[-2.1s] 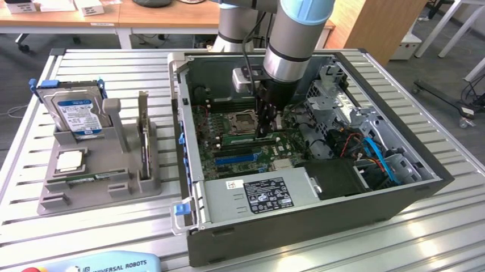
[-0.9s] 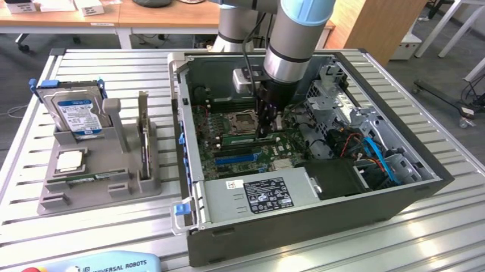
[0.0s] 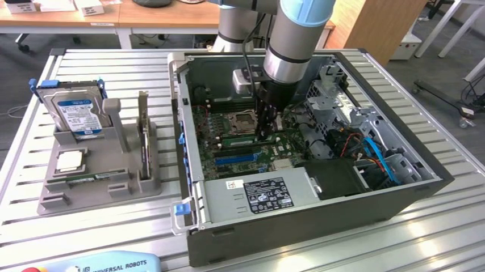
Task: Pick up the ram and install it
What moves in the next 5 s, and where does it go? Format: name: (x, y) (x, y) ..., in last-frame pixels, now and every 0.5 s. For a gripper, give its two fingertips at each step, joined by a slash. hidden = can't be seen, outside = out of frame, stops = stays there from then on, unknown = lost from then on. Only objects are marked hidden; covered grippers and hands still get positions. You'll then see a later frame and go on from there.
gripper: (260, 134)/(261, 139) (260, 134)/(262, 139) (260, 131)/(262, 136) (261, 127)/(263, 132) (262, 124)/(264, 129) stops

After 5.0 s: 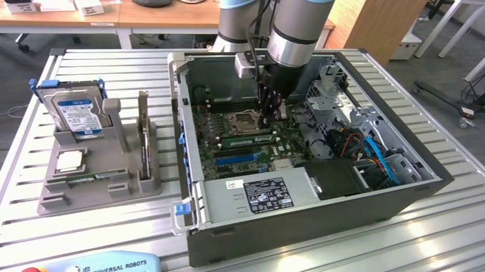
gripper: (263, 126)/(263, 127) (263, 126)/(263, 127) (264, 126)/(264, 126) (266, 126)/(266, 126) (268, 126)/(268, 126) (270, 126)/(270, 126) (272, 126)/(272, 126) (274, 125)/(274, 125) stops

